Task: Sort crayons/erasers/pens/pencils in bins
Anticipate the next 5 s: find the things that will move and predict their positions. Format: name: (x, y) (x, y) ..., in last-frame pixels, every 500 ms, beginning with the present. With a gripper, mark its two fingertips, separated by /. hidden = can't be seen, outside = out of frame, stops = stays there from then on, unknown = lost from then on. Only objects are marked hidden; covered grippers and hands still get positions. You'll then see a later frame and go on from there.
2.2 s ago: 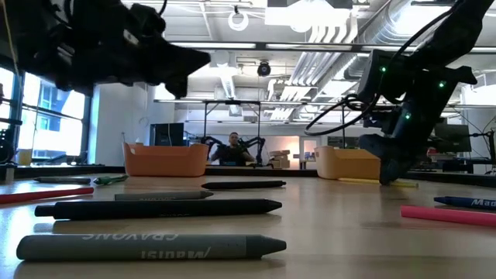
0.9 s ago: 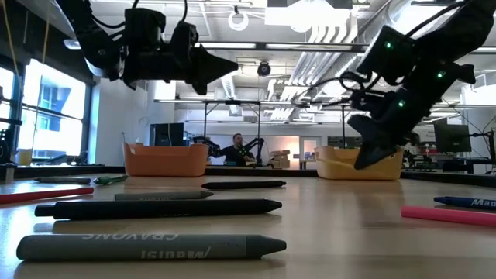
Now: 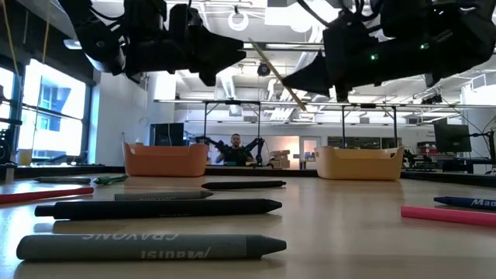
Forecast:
yellow pencil: (277, 75) (270, 54) (272, 42) (272, 33) (271, 36) (265, 37) (201, 39) (86, 27) (22, 2) hidden hidden
robot's left gripper: (245, 54)/(243, 45) (248, 24)/(242, 12) (250, 3)/outside outside outside outside outside outside outside outside outside
robot's right gripper: (283, 82)/(283, 83) (276, 66)/(276, 67) (276, 51)/(277, 52) (273, 35)/(273, 36) (273, 36)/(273, 36) (273, 51)/(275, 54) (306, 75)/(309, 74) (313, 93)/(313, 92) (316, 100)/(316, 100) stops

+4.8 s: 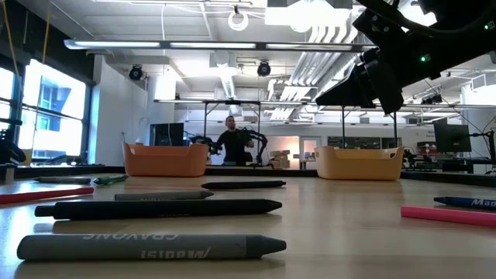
dark crayon: (63, 180) (63, 180) (63, 180) (63, 180) (63, 180) (67, 180) (72, 181) (77, 181) (82, 175) (94, 152) (140, 117)
robot's left gripper: outside outside (88, 82)/(87, 82) (116, 145)/(115, 145) (105, 166)/(96, 167) (94, 180)/(82, 182) (83, 171)/(67, 172) (81, 185)/(64, 187) (77, 186)/(76, 187) (95, 156)/(95, 156) (159, 100)/(158, 101)
robot's right gripper: (317, 101)/(317, 101) (317, 102)/(317, 102) (316, 102)/(316, 102) (316, 102)/(316, 102) (314, 112)/(314, 112) stops

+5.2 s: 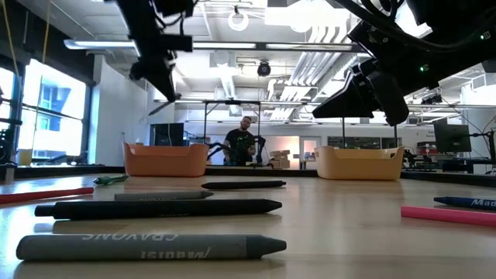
dark crayon: (164, 105) (177, 144) hidden hidden hidden hidden hidden hidden hidden hidden hidden
black pen: (243, 184) (243, 184) (243, 184) (243, 184) (243, 184) (243, 184) (243, 184) (248, 184) (277, 173) (319, 155) (344, 145)
robot's left gripper: (174, 100)/(174, 100) (185, 140)/(185, 140) (189, 151)/(189, 153) (196, 122)/(196, 123) (209, 76)/(209, 76) (195, 48)/(195, 47) stops
robot's right gripper: (313, 114)/(313, 114) (313, 114)/(313, 114) (313, 114)/(313, 114) (310, 117)/(310, 117) (281, 105)/(281, 105) (267, 128)/(267, 128) (258, 174)/(254, 170) (265, 186)/(263, 185) (283, 154)/(282, 154) (336, 125)/(336, 125) (356, 152)/(356, 151)

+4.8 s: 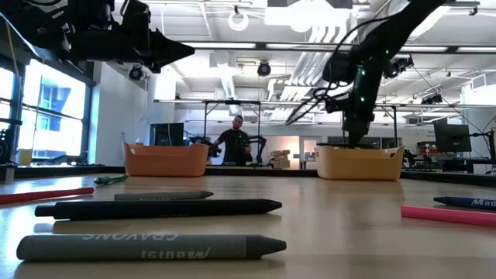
gray crayon: (151, 247) (151, 247) (151, 247) (151, 247) (151, 247) (151, 247) (151, 247) (151, 247) (173, 203) (194, 160) (210, 126)
black pen: (159, 208) (159, 208) (159, 208) (159, 208) (159, 208) (159, 208) (159, 208) (159, 208) (169, 207) (179, 205) (188, 204)
robot's left gripper: (195, 50)/(195, 50) (195, 51)/(195, 51) (195, 51)/(195, 51) (195, 52)/(195, 52) (195, 54)/(195, 54) (195, 54)/(195, 54) (195, 54)/(195, 54) (195, 54)/(195, 54) (194, 58)/(194, 58) (192, 75)/(192, 75) (179, 95)/(177, 94)
robot's right gripper: (352, 147)/(352, 147) (358, 162)/(358, 162) (359, 151)/(361, 147) (342, 146)/(342, 146) (316, 166)/(316, 166) (276, 173)/(276, 173) (291, 190)/(275, 195) (283, 237)/(265, 230) (262, 236)/(259, 233) (260, 174)/(260, 174) (256, 114)/(256, 114)

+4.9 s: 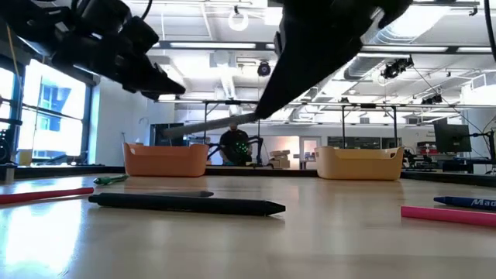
gray crayon: (212, 125) (205, 131) (203, 133) (205, 130) (206, 127) (198, 121) (179, 128) hidden hidden hidden hidden
robot's left gripper: (184, 90)/(183, 89) (170, 123)/(158, 120) (192, 137)/(174, 134) (185, 147)/(172, 147) (183, 148)/(182, 148) (181, 123)/(181, 123) (168, 125)/(168, 125) (167, 151)/(167, 151) (168, 140)/(169, 143) (196, 102)/(196, 102) (208, 51)/(208, 51)
robot's right gripper: (260, 113)/(260, 113) (243, 118)/(243, 118) (241, 119)/(241, 119) (239, 117)/(239, 117) (237, 113)/(238, 113) (298, 35)/(297, 34) (326, 85)/(326, 85) (322, 84)/(322, 84) (323, 85)/(323, 85) (336, 86)/(336, 86) (375, 113)/(375, 113)

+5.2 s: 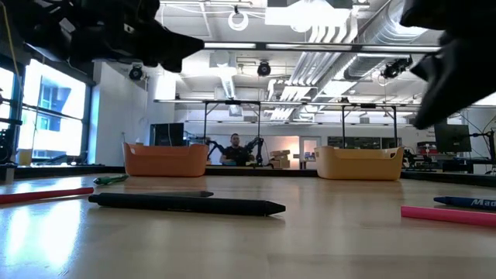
pink pencil: (453, 216) (453, 216) (453, 216) (453, 216) (450, 215) (420, 184) (323, 81) (254, 55) (246, 19) stops
robot's left gripper: (203, 43)/(203, 43) (204, 45)/(203, 45) (203, 50)/(203, 49) (203, 50)/(203, 50) (205, 52)/(205, 52) (207, 53)/(206, 52) (208, 38)/(207, 37) (206, 26)/(206, 25) outside outside outside
robot's right gripper: (420, 125)/(418, 126) outside outside outside outside (480, 186)/(475, 185) (322, 77)/(321, 77) (254, 51)/(254, 51) (244, 14)/(244, 15) stops

